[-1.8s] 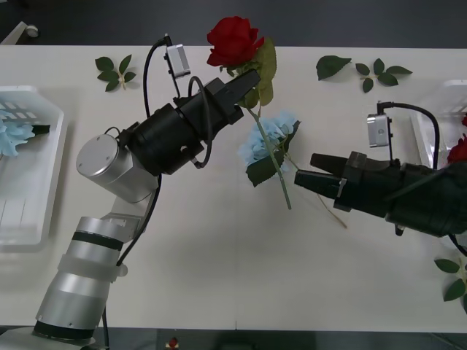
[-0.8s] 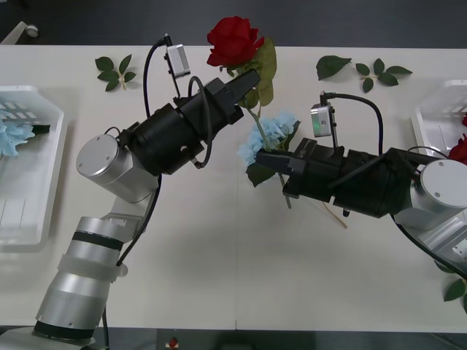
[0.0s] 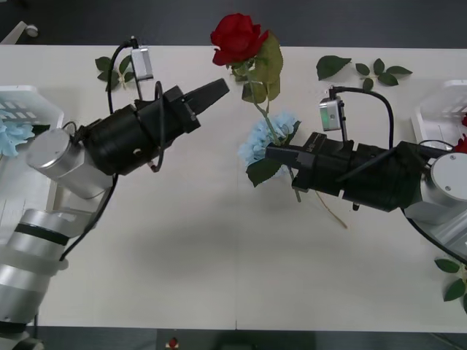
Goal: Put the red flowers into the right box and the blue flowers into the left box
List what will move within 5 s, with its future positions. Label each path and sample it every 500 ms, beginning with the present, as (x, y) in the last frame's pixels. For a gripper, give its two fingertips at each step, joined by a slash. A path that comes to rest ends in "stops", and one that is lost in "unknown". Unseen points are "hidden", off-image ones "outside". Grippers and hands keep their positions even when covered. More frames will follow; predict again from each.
red rose: (255, 86) (374, 70) hidden hidden hidden (455, 122) (455, 122) hidden (455, 122) hidden (455, 122)
robot's left gripper: (223, 85)/(217, 87) (123, 153)/(121, 142) (104, 179)/(101, 157) (163, 190)/(159, 173) (177, 184)/(175, 171) (162, 154)/(161, 140) (143, 118)/(143, 106) (140, 163)/(138, 140) (150, 197)/(143, 174) (164, 198)/(154, 175) (166, 201)/(155, 177)
robot's right gripper: (267, 148)/(267, 147) (385, 122)/(385, 122) outside outside outside outside (406, 149)/(429, 127) (347, 148)/(370, 123) (301, 175)/(323, 146) (288, 184)/(311, 158) (289, 185)/(305, 167)

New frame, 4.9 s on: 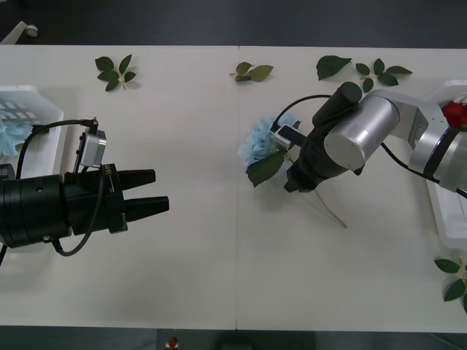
blue hydrangea: (281, 156) (280, 156) (277, 107) (264, 68) (245, 55) (232, 46) (233, 45) (233, 42) (229, 41) (178, 35) (48, 29)
robot's left gripper: (166, 201)/(155, 177) (166, 200)/(155, 176) (168, 199)/(156, 176) (173, 193)/(162, 169) (195, 165)/(181, 145) (233, 170)/(217, 148) (241, 147)/(224, 124) (232, 132)/(231, 131) (231, 133)/(231, 133) (193, 132)/(193, 132) (36, 96)/(36, 96)
robot's right gripper: (288, 187)/(307, 165) (302, 175)/(302, 174) (294, 149)/(294, 149) (287, 84)/(287, 84) (243, 94)/(243, 94) (222, 84)/(222, 84) (222, 84)/(222, 84) (223, 80)/(223, 80) (222, 84)/(225, 79) (224, 81)/(232, 63) (284, 110)/(283, 82)

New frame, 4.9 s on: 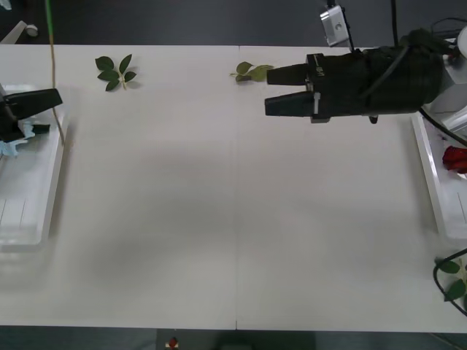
blue hydrangea: (48, 29) hidden hidden hidden (7, 131) stops
robot's left gripper: (63, 96)/(63, 96) outside outside outside outside outside (61, 177)/(49, 158) (126, 202)/(108, 182) (135, 168)/(121, 150) (143, 168)/(130, 149) (156, 179)/(145, 163)
robot's right gripper: (260, 100)/(262, 76) (324, 110)/(320, 79) (317, 137)/(314, 108) (307, 157)/(308, 128) (306, 164)/(308, 134) stops

